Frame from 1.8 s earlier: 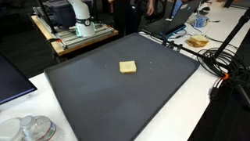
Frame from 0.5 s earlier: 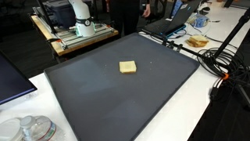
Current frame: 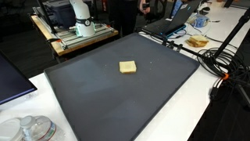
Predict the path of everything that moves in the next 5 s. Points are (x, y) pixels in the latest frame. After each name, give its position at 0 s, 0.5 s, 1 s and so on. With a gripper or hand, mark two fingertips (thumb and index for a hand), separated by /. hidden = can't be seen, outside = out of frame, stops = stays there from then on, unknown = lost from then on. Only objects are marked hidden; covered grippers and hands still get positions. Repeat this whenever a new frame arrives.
human hand on the right: (144, 11)/(145, 14) (143, 9)/(145, 11) (142, 7)/(145, 11) (142, 7)/(144, 11) (142, 8)/(144, 12) (142, 16)/(143, 19) (148, 12)/(150, 15) (146, 9)/(148, 11) (142, 7)/(142, 9) outside outside
gripper: (148, 7)/outside (146, 7)/outside (145, 6)/(144, 1) (145, 6)/(144, 2) (144, 5)/(144, 3) (144, 6)/(144, 4) (138, 11)/(139, 10) (136, 11)/(138, 10) (138, 12)/(139, 11) (142, 24)/(144, 23) (142, 38)/(145, 37)

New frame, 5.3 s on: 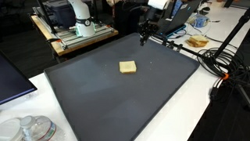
human hand on the right: outside (145, 5)/(148, 7) (145, 6)/(148, 8) (145, 8)/(147, 10) (141, 8)/(143, 11) (127, 1)/(127, 4) outside outside outside outside (144, 9)/(145, 12)
gripper: (141, 42)/(144, 42) (140, 47)/(142, 48) (140, 48)/(143, 49) (141, 51)/(144, 52) (141, 58)/(144, 59) (140, 65)/(143, 65) (138, 69)/(141, 69) (138, 76)/(141, 75) (134, 75)/(138, 74) (126, 68)/(130, 67) (120, 65)/(123, 63)

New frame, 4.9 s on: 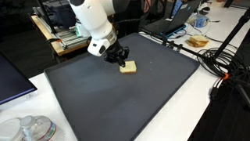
gripper: (120, 65)/(124, 64) (118, 62)/(121, 61) (118, 61)/(121, 60) (114, 63)/(117, 62) (114, 59)/(116, 59) (114, 53)/(117, 53) (122, 43)/(125, 43) (130, 38)/(133, 38) (137, 42)/(140, 43) (141, 47)/(144, 49) (137, 54)/(140, 54)

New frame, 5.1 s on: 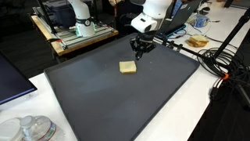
gripper: (136, 56)/(139, 57) (132, 63)/(135, 63) (129, 66)/(132, 66) (129, 67)/(132, 67) stops

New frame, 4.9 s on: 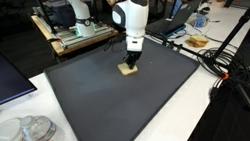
gripper: (130, 68)/(132, 66) (130, 67)/(132, 65) (130, 66)/(133, 65) (131, 66)/(134, 66) (131, 66)/(134, 66) (131, 66)/(134, 65) (130, 66)/(132, 65) (127, 61)/(130, 60) (127, 58)/(130, 58) (130, 57)/(133, 56) (133, 55)/(136, 55)

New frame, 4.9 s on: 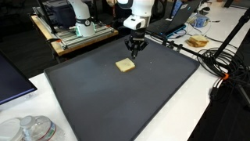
gripper: (132, 56)/(135, 56) (136, 54)/(139, 55) (136, 57)/(139, 59) (135, 61)/(138, 63) (137, 63)/(139, 64) (137, 63)/(139, 65) (135, 65)/(137, 66) (133, 63)/(136, 64) (129, 64)/(132, 63) (126, 67)/(129, 66) (124, 69)/(127, 67)

